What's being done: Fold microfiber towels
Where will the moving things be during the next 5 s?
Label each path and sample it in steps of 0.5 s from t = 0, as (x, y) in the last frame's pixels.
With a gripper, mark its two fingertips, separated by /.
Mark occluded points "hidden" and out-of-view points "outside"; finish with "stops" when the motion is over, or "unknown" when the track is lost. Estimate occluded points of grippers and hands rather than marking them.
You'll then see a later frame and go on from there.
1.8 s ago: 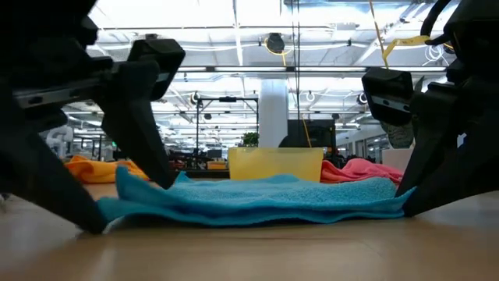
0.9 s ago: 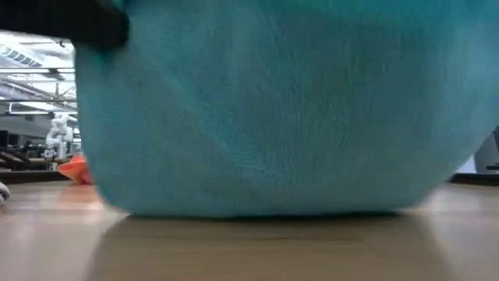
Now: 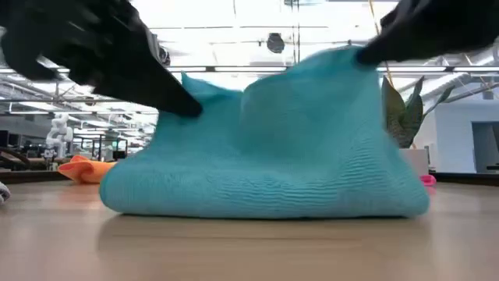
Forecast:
blue microfiber towel: (271, 150) (267, 159) (259, 166) (254, 168) (250, 169) (247, 169) (245, 170) (243, 170) (242, 170) (242, 165) (249, 156)
robot's left gripper: (198, 108)/(198, 109) (196, 94)/(196, 94) (202, 129)/(202, 129) (205, 120)/(205, 120) (204, 125)/(204, 126) (203, 126)/(204, 126) (203, 126)/(204, 126) (200, 122)/(201, 122) (203, 119)/(204, 119) (201, 118)/(202, 119) (192, 92)/(193, 92)
robot's right gripper: (357, 57)/(357, 57) (355, 68)/(355, 68) (341, 140)/(341, 140) (339, 121)/(339, 121) (336, 129)/(332, 131) (338, 136)/(330, 135) (330, 169)/(328, 166) (335, 122)/(334, 122) (317, 169)/(310, 164) (317, 167)/(317, 166) (352, 67)/(351, 67)

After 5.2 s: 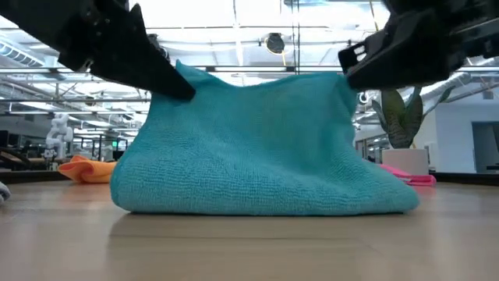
blue microfiber towel: (254, 152) (257, 173) (257, 182) (254, 183) (250, 183) (248, 185) (246, 187) (246, 187) (248, 188) (274, 193) (283, 194)
robot's left gripper: (191, 93)/(192, 93) (196, 140)/(198, 141) (197, 165)/(199, 166) (183, 149)/(193, 154) (195, 159)/(203, 165) (173, 181)/(179, 184) (176, 173)/(182, 176) (254, 118)/(258, 114) (292, 160)/(298, 159) (288, 168)/(294, 167) (260, 185)/(266, 185)
robot's right gripper: (345, 81)/(345, 81) (314, 123)/(314, 123) (310, 143)/(310, 143) (309, 146)/(309, 146) (309, 145)/(309, 145) (303, 139)/(303, 139) (327, 121)/(323, 126) (357, 160)/(353, 161) (359, 194)/(359, 194) (412, 160)/(412, 160) (349, 177)/(349, 177)

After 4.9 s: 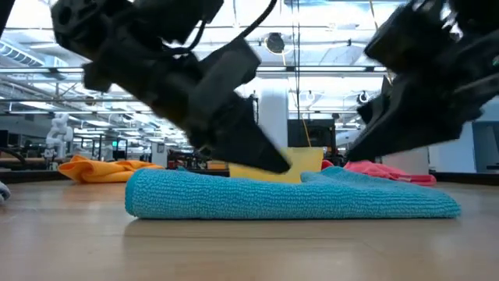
blue microfiber towel: (284, 195) (279, 190) (264, 193) (274, 193) (285, 192) (296, 192) (296, 192) (296, 190) (312, 196) (327, 194) (327, 193)
robot's left gripper: (283, 168)/(288, 165) (237, 191)/(243, 193) (237, 144)/(241, 143) (199, 181)/(204, 183) (215, 178)/(219, 179) (203, 171)/(208, 174) (233, 154)/(236, 153) (216, 184)/(218, 189) (234, 166)/(237, 167) (237, 169)/(241, 173) (252, 158)/(256, 160)
robot's right gripper: (352, 157)/(352, 157) (366, 191)/(366, 191) (316, 177)/(316, 177) (334, 187)/(334, 187) (317, 174)/(317, 174) (351, 179)/(351, 179) (320, 150)/(320, 150) (351, 194)/(351, 194) (344, 170)/(344, 170) (371, 188)/(371, 188) (316, 154)/(316, 154)

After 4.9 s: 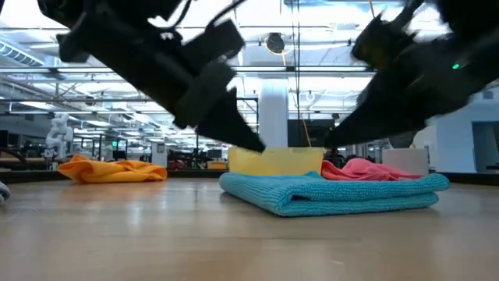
blue microfiber towel: (329, 193) (317, 192) (313, 191) (313, 191) (312, 191) (313, 190) (315, 185) (316, 144) (353, 149) (360, 155) (354, 157)
robot's left gripper: (258, 147)/(263, 149) (224, 171)/(229, 175) (224, 122)/(228, 126) (236, 162)/(221, 172) (268, 153)/(254, 172) (262, 169)/(248, 199) (249, 191)/(245, 197) (227, 113)/(222, 115) (207, 114)/(192, 116) (257, 122)/(252, 131) (255, 180)/(255, 182)
robot's right gripper: (325, 144)/(325, 144) (313, 176)/(313, 176) (338, 133)/(338, 133) (401, 176)/(376, 168) (399, 201)/(376, 187) (373, 192)/(372, 191) (381, 186)/(380, 186) (394, 89)/(393, 90) (479, 77)/(478, 77) (456, 103)/(455, 103) (416, 78)/(415, 78)

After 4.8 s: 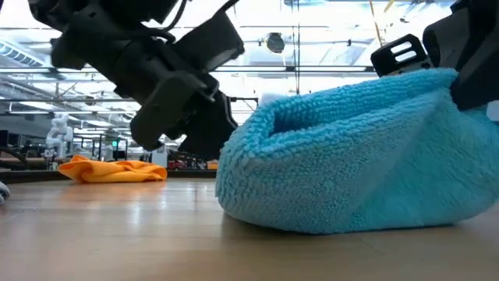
blue microfiber towel: (359, 158) (347, 157) (335, 156) (324, 155) (324, 154) (324, 154) (324, 153) (347, 142) (326, 162) (327, 169) (328, 176)
robot's left gripper: (261, 160)/(261, 164) (251, 199)/(251, 199) (255, 179)/(255, 180) (259, 110)/(259, 110) (257, 39)/(252, 39) (273, 70)/(260, 54) (283, 66)/(281, 51) (280, 57)/(280, 55) (250, 123)/(250, 122) (242, 153)/(243, 153) (240, 144)/(249, 143)
robot's right gripper: (449, 98)/(449, 98) (348, 93)/(348, 93) (353, 134)/(353, 134) (363, 124)/(363, 124) (365, 116)/(364, 117) (365, 117)/(365, 117) (365, 118)/(365, 118) (449, 109)/(449, 109) (363, 103)/(363, 104) (359, 148)/(359, 148) (367, 160)/(367, 160)

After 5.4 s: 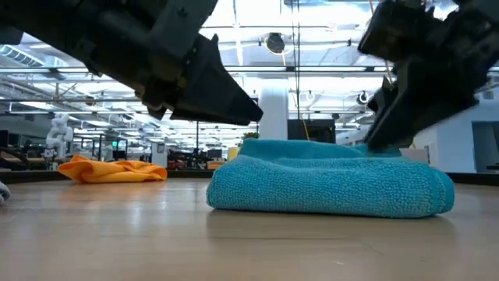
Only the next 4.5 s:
blue microfiber towel: (329, 181) (329, 184) (317, 184) (306, 184) (306, 185) (310, 187) (302, 186) stops
robot's left gripper: (250, 118)/(260, 113) (257, 151)/(267, 148) (227, 171)/(237, 172) (249, 150)/(258, 148) (224, 163)/(233, 164) (240, 178)/(245, 178) (266, 123)/(273, 116) (233, 190)/(240, 192) (237, 168)/(244, 169) (221, 172)/(227, 174)
robot's right gripper: (372, 145)/(366, 149) (355, 114)/(345, 123) (344, 151)/(344, 151) (326, 152)/(326, 152) (329, 151)/(329, 151) (341, 190)/(341, 190) (352, 128)/(352, 128) (345, 180)/(345, 180) (337, 126)/(337, 126) (336, 144)/(312, 137)

